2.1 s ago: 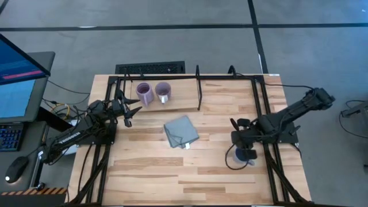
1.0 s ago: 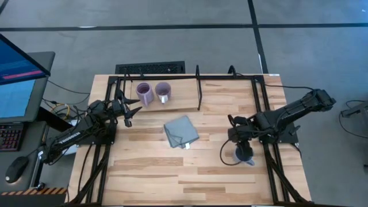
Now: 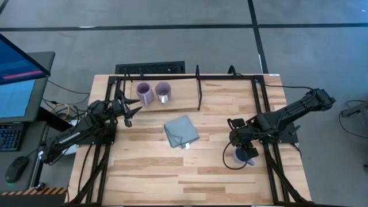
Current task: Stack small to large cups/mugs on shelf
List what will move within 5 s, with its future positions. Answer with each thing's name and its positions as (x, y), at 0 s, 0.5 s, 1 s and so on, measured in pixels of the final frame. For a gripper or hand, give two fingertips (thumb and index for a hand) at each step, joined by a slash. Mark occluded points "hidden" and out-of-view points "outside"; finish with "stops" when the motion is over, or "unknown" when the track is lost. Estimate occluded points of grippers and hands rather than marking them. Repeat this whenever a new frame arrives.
blue mug: (243, 156) (243, 156) (243, 156) (243, 155) (240, 155) (231, 153) (213, 131) (199, 100) (187, 85) (186, 89) (187, 91)
robot's right gripper: (238, 147)/(235, 141) (239, 146)/(237, 140) (238, 149)/(235, 143) (238, 149)/(236, 146) (235, 150)/(234, 147) (231, 144)/(231, 144) (215, 123)/(215, 123) (199, 87)/(200, 87) (191, 77)/(191, 77) (185, 78)/(186, 78) (190, 82)/(190, 81)

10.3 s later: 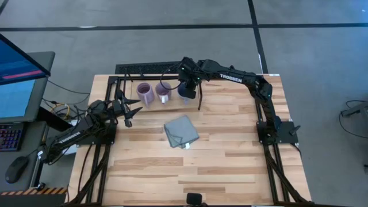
robot's right gripper: (186, 86)/(187, 83) (185, 87)/(186, 81) (185, 87)/(187, 81) (185, 84)/(187, 78) (185, 80)/(188, 73) (186, 84)/(188, 76) (183, 85)/(185, 78) (185, 87)/(187, 80) (184, 87)/(186, 80) (183, 87)/(185, 81) (181, 89)/(183, 83)

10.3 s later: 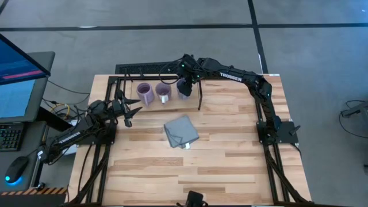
robot's left gripper: (141, 101)/(143, 107) (141, 101)/(143, 107) (140, 102)/(141, 108) (134, 102)/(135, 108) (135, 101)/(136, 108) (139, 102)/(140, 109) stops
robot's right gripper: (182, 86)/(185, 79) (183, 85)/(185, 79) (186, 71)/(188, 64) (205, 79)/(207, 71) (224, 93)/(226, 86) (232, 102)/(234, 95) (234, 106)/(236, 100) stops

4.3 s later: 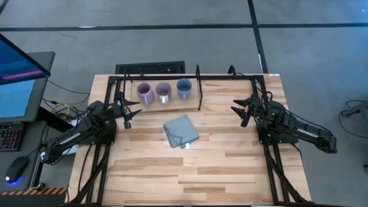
human hand: outside outside outside outside outside outside outside outside (1, 185)/(9, 177) (1, 182)/(10, 173) (1, 178)/(10, 168)

